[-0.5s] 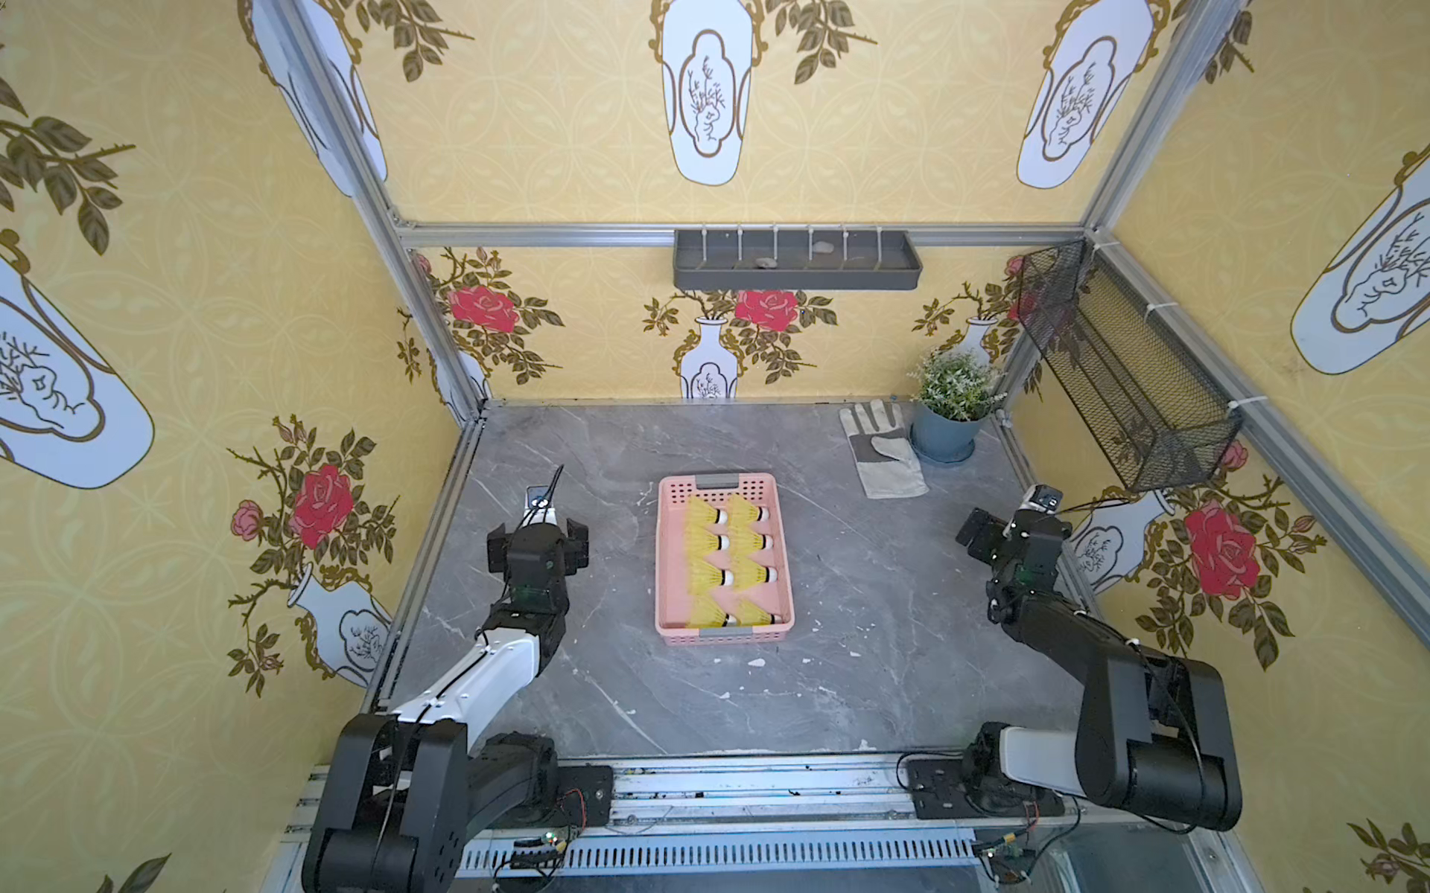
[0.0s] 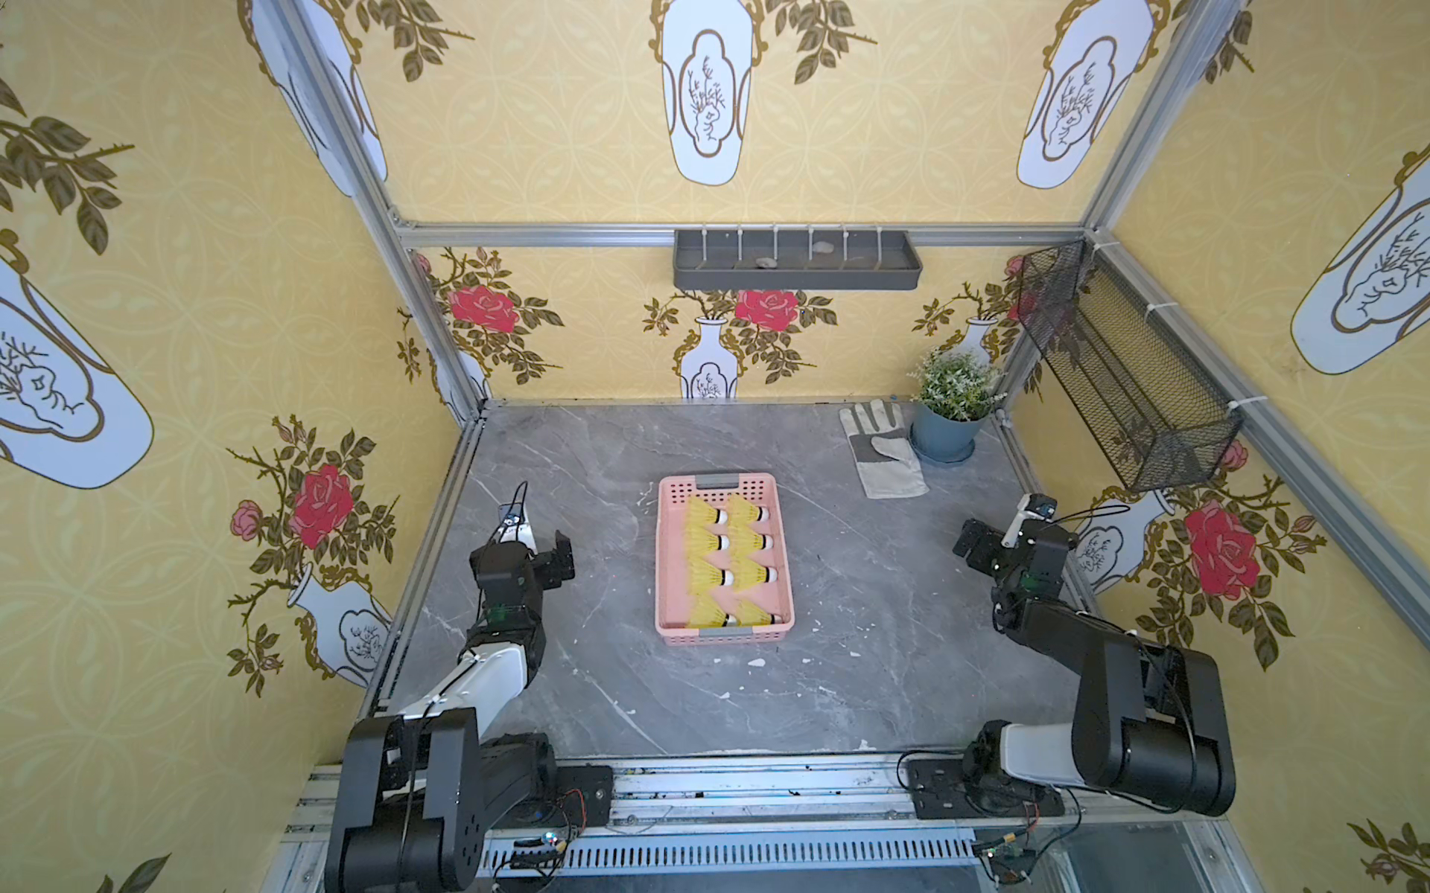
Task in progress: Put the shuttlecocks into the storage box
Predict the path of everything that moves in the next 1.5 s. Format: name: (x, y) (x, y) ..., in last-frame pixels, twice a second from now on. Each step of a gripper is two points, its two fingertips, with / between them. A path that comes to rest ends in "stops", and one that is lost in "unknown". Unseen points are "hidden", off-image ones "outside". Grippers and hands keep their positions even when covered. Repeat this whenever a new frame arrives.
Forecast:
right gripper: (968, 520)/(1028, 542) (954, 537)/(1018, 554) (945, 537)/(1009, 551) (943, 536)/(1008, 549)

